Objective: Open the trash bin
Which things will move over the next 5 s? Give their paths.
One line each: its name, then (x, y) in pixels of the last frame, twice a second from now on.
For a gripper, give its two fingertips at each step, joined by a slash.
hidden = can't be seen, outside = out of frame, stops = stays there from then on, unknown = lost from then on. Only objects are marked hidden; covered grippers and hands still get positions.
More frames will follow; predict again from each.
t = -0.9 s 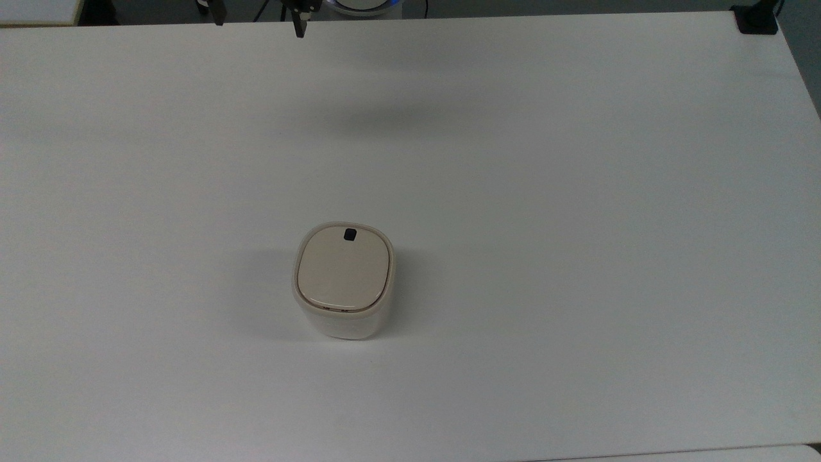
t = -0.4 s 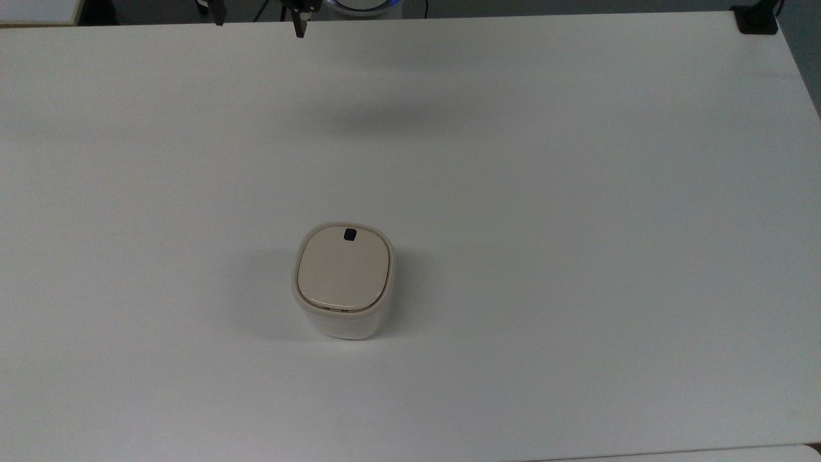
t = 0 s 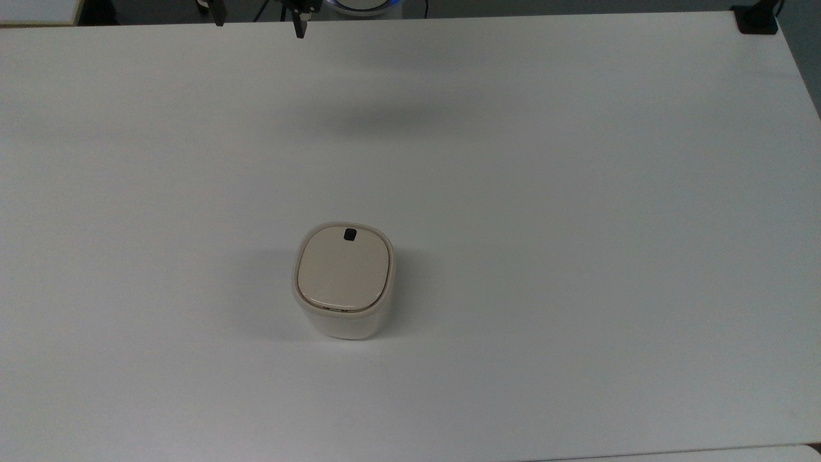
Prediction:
gripper: (229, 26)/(300, 36) (237, 36)/(299, 44) (262, 55)/(281, 58) (283, 81)/(290, 82) (284, 159)/(291, 160) (324, 227)/(331, 227) (349, 249)/(356, 249) (349, 248)/(357, 248) (312, 130)/(346, 130) (285, 46)/(356, 47) (250, 31)/(322, 26)

